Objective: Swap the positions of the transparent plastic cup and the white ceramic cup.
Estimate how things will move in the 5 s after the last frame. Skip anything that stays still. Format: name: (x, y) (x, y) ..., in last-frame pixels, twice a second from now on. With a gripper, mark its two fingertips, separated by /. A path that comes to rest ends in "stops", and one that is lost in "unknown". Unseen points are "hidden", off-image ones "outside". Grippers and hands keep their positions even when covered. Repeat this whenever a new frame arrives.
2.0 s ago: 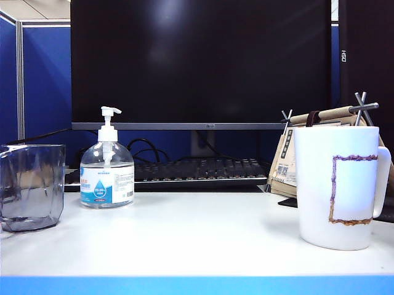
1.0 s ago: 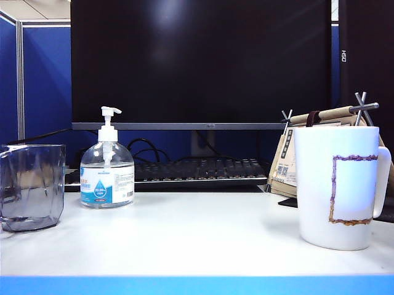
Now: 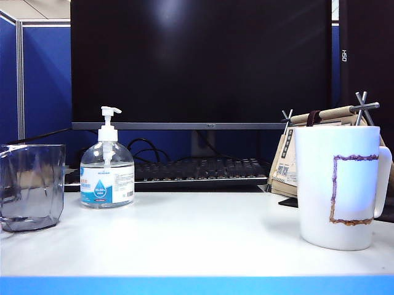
transparent plastic cup: (30, 187) (30, 187) (30, 187) (30, 187) (30, 187) (29, 188) (28, 188) (23, 189) (15, 189) (3, 188) (11, 181)
robot's left gripper: outside outside outside outside/(5, 179) outside/(24, 180) outside/(20, 190) outside/(1, 185) outside outside outside outside

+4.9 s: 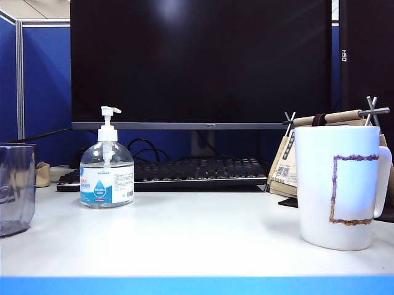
transparent plastic cup: (7, 190) (30, 138) (45, 140) (66, 141) (84, 140) (84, 142) (83, 144) (81, 147) (79, 149) (79, 150) (84, 145)
white ceramic cup: (339, 187) (339, 187) (339, 187) (339, 187) (339, 187) (339, 187) (339, 187) (336, 186) (331, 182) (333, 177) (331, 171)
robot's left gripper: outside (1, 135)/(1, 135) (16, 145)/(16, 145) (55, 137)/(56, 137) (54, 143)/(55, 143) (54, 144)/(54, 143) (52, 146)/(53, 146) (50, 148)/(50, 147) (48, 148)/(48, 148) (46, 148)/(47, 148) (55, 146)/(56, 146)
robot's right gripper: outside outside outside outside outside (392, 159)/outside (386, 172)/outside (360, 164)/(388, 177) (360, 183)/(374, 189) (369, 187)/(370, 188) (368, 187)/(370, 188)

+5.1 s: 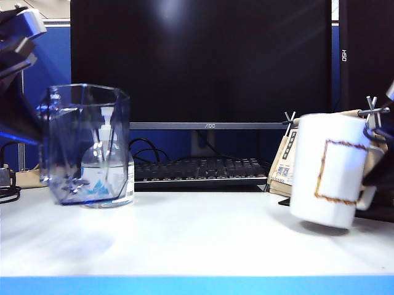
transparent plastic cup: (86, 144) (93, 134) (126, 119) (191, 106) (236, 119) (286, 117) (303, 141) (314, 168) (314, 176) (313, 179) (316, 194)
white ceramic cup: (330, 170) (327, 127) (326, 89) (322, 39) (322, 6) (324, 2) stops
robot's left gripper: (56, 145)/(56, 145) (63, 140)/(63, 140) (84, 119)/(84, 119) (162, 114)/(163, 114) (206, 130)/(206, 130) (255, 126)/(256, 126) (272, 153)/(272, 153) (285, 169)/(285, 169) (283, 170)/(283, 170) (282, 171)/(284, 170) (277, 189)/(285, 188)
robot's right gripper: (367, 185)/(368, 186) (359, 144)/(360, 145) (358, 111)/(359, 112) (352, 52)/(354, 53) (354, 3)/(356, 4) (358, 2)/(359, 3) (358, 2)/(359, 3) (358, 3)/(359, 3) (357, 5)/(359, 6) stops

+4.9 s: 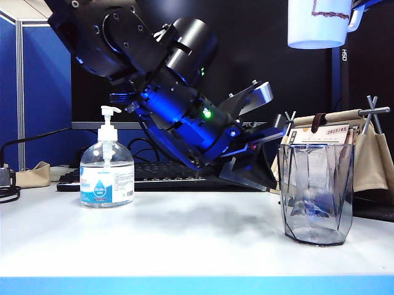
white ceramic cup: (321, 2) (321, 2) (289, 2) (201, 15) (106, 35) (42, 49) (30, 112) (33, 151) (39, 168) (41, 176) (41, 178)
robot's left gripper: (277, 189)/(286, 188) (249, 200)/(261, 199) (158, 124)/(166, 121) (64, 30)/(73, 28) outside outside stops
robot's right gripper: (355, 4)/(356, 5) (354, 4)/(356, 5) (318, 4)/(319, 5) (228, 21)/(229, 22) (143, 53)/(145, 55) (73, 64)/(75, 65) (65, 132)/(67, 133) (72, 158)/(74, 158) (77, 175)/(79, 176) (79, 180)/(81, 181) (78, 181)/(80, 181)

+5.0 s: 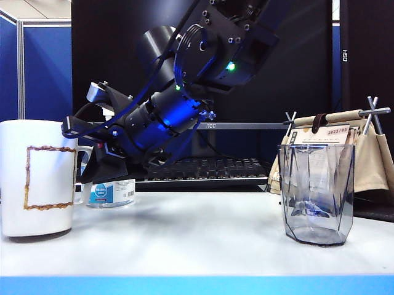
white ceramic cup: (41, 178) (37, 185) (35, 185) (35, 185) (43, 184) stops
robot's right gripper: (78, 181)/(81, 181) (65, 178)/(77, 182) (62, 183)/(83, 189) (71, 177)/(100, 183) (87, 166)/(113, 170) (120, 165)/(132, 166) outside outside outside (367, 127)/(368, 127) (349, 121)/(349, 121)

